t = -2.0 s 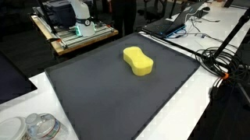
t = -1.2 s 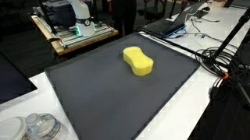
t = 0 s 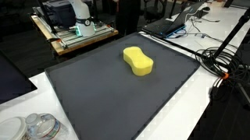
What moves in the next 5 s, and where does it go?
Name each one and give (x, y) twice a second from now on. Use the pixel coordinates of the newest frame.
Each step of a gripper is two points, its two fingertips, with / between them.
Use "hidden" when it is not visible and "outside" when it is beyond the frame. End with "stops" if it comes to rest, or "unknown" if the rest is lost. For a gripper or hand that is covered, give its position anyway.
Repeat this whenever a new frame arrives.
gripper: outside outside (160, 0)/(159, 5) (159, 3)/(159, 8) (150, 13)/(153, 17) (140, 23)/(145, 24) (122, 28)/(130, 28) (117, 27)/(125, 28) (113, 33)/(124, 30) (106, 38)/(117, 32) (103, 45)/(115, 37)

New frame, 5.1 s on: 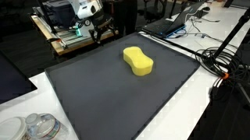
gripper: (103, 46)/(115, 38) (104, 58)/(117, 49) (114, 69)/(127, 57) (127, 72)/(137, 58) (142, 71)/(146, 57) (154, 67)/(153, 55) (164, 61)/(158, 51) (166, 50)/(163, 43) (160, 38)/(163, 35) (147, 36)/(154, 36) (136, 44)/(146, 44)

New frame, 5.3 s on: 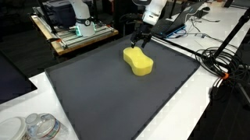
yellow sponge: (138, 61) (138, 61) (137, 61) (135, 55) (133, 34) (135, 9) (137, 1) (123, 41) (116, 44) stops
gripper: (133, 48)/(142, 48) (132, 53)/(138, 53) (134, 53)/(135, 53) (131, 48)/(131, 48) (126, 27)/(127, 27) (125, 1)/(126, 2) outside outside outside (123, 1)/(133, 2) (128, 14)/(136, 13)

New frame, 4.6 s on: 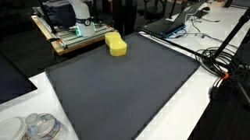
gripper: (124, 5)/(134, 5) (129, 15)/(136, 15) (131, 14)/(138, 15) (128, 13)/(136, 15) (121, 14)/(129, 14) (110, 13)/(120, 11) (99, 19)/(111, 14) (92, 33)/(102, 25) (93, 42)/(103, 33) (100, 52)/(109, 42) (116, 53)/(119, 42)

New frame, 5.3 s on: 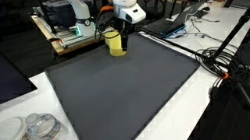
yellow sponge: (116, 44) (116, 44) (116, 44) (116, 44) (115, 44) (115, 44) (114, 45) (113, 45) (109, 46) stops
gripper: (124, 51)/(125, 40) (133, 45)/(133, 37) (134, 33)/(137, 28) (130, 27)/(136, 25) (121, 33)/(130, 32) (117, 40)/(126, 39) (116, 43)/(122, 43) (118, 44)/(119, 44) (116, 42)/(116, 42) (114, 39)/(115, 40) (112, 36)/(119, 37)

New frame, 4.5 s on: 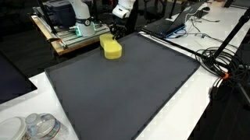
gripper: (113, 39)/(116, 40) (112, 36)/(119, 37) (113, 31)/(123, 33) (112, 32)/(122, 35) (112, 35)/(122, 38) (114, 37)/(121, 40) (115, 40)/(119, 41) (116, 40)/(118, 41) (117, 41)/(117, 41) (117, 40)/(117, 40) (118, 36)/(118, 36)

